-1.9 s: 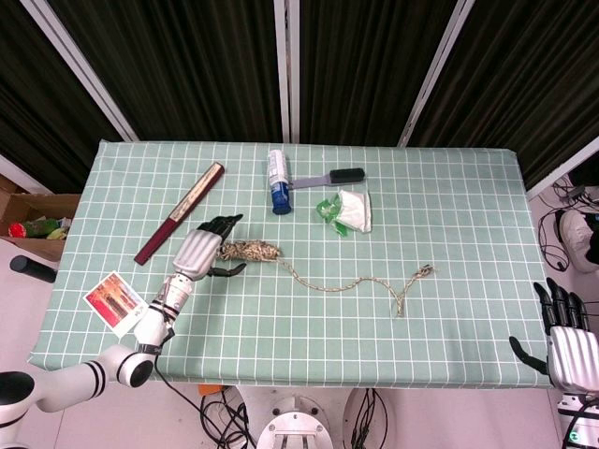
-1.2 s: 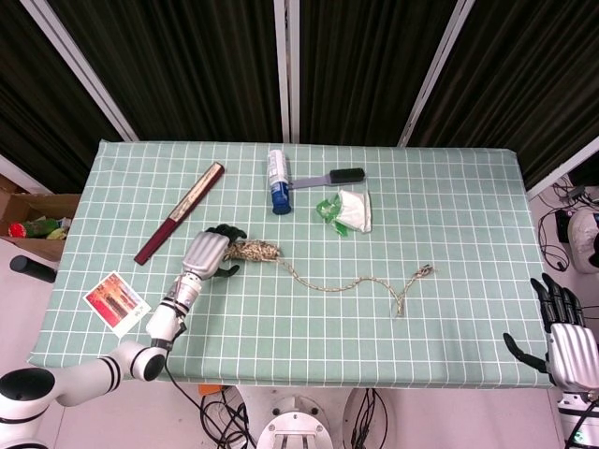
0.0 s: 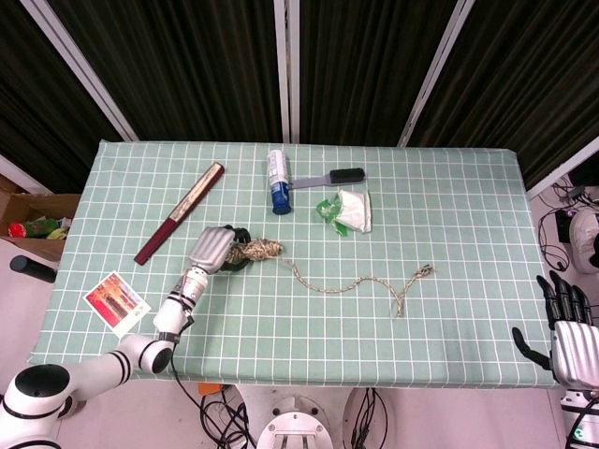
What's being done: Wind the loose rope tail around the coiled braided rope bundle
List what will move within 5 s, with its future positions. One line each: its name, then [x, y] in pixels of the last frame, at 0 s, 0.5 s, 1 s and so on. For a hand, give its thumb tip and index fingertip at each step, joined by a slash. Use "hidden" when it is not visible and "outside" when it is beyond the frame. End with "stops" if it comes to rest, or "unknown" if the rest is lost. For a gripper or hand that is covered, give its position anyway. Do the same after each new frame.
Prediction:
braided rope bundle: [257, 251] [263, 250] [258, 248] [255, 247] [254, 247] [253, 247] [253, 248] [253, 249] [251, 241] [262, 235] [294, 243]
left robot hand: [248, 259]/[249, 241] [256, 257]/[254, 240] [251, 256]/[249, 239] [248, 256]/[246, 239] [247, 256]/[245, 239] [246, 256]/[244, 239] [246, 257]/[244, 239] [247, 257]/[244, 240] [244, 251]/[241, 235] [256, 244]/[252, 228] [285, 253]/[283, 234]
right robot hand: [514, 328]/[537, 276] [498, 325]/[512, 273] [447, 292]/[443, 240] [420, 284]/[411, 253] [411, 285]/[406, 267] [413, 283]/[411, 268] [414, 280]/[415, 273] [416, 280]/[418, 274] [411, 280]/[413, 274] [371, 266]/[373, 260] [320, 230]/[321, 223]

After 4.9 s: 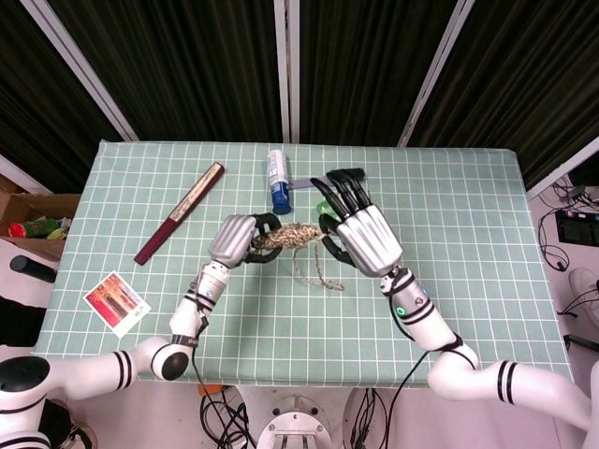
braided rope bundle: [287, 239] [319, 261] [295, 236] [265, 209] [228, 187] [209, 175] [203, 174] [235, 202] [281, 244] [292, 262] [249, 231]
left robot hand: [280, 247]/[277, 230] [307, 275]/[308, 252] [284, 254]/[283, 229] [257, 229]/[253, 204] [228, 199]/[215, 178] [211, 189]/[196, 170] [205, 188]/[191, 173] [232, 214]/[222, 196] [269, 258]/[268, 235] [280, 278]/[280, 249] [243, 251]/[236, 224]
right robot hand: [324, 239]/[325, 232] [303, 194]/[305, 187] [335, 197]/[338, 190] [365, 203]/[368, 197] [386, 224]/[389, 219] [394, 253]/[397, 247] [371, 284]/[374, 278] [333, 278]/[335, 272] [301, 228]/[303, 222] [303, 192]/[305, 185] [330, 210]/[333, 204]
human hand: outside [19, 315]/[36, 307] outside outside outside [5, 311]/[22, 303] outside outside [1, 279]/[7, 281] outside outside

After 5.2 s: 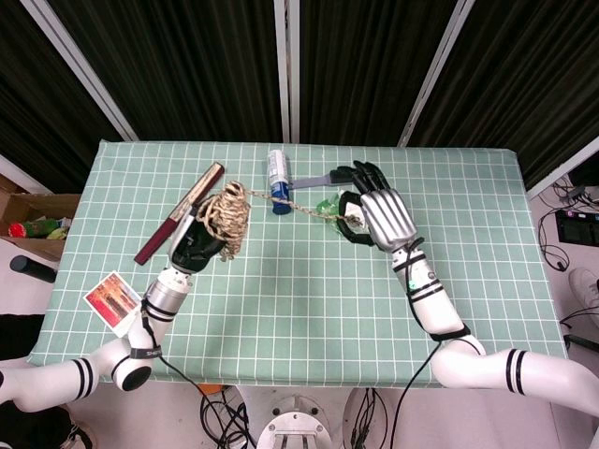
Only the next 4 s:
braided rope bundle: [227, 217] [211, 198] [220, 193] [248, 215] [278, 247] [293, 265] [285, 258] [267, 238] [256, 229]
left robot hand: [223, 241]/[212, 213] [207, 218]/[195, 195] [218, 210]/[206, 189] [245, 229]/[235, 206] [273, 257]/[266, 231] [285, 279]/[282, 251] [271, 275]/[273, 244] [255, 259]/[256, 226] [247, 251]/[244, 217]
right robot hand: [339, 220]/[342, 214] [363, 240]/[366, 235] [366, 263]/[369, 257] [332, 264]/[331, 255] [276, 255]/[269, 242] [260, 211]/[259, 204] [293, 203]/[296, 196] [316, 208]/[320, 203] [329, 215]/[332, 209]
human hand: outside [2, 280]/[10, 281] [1, 298]/[7, 300] outside outside [3, 296]/[11, 299] outside outside outside

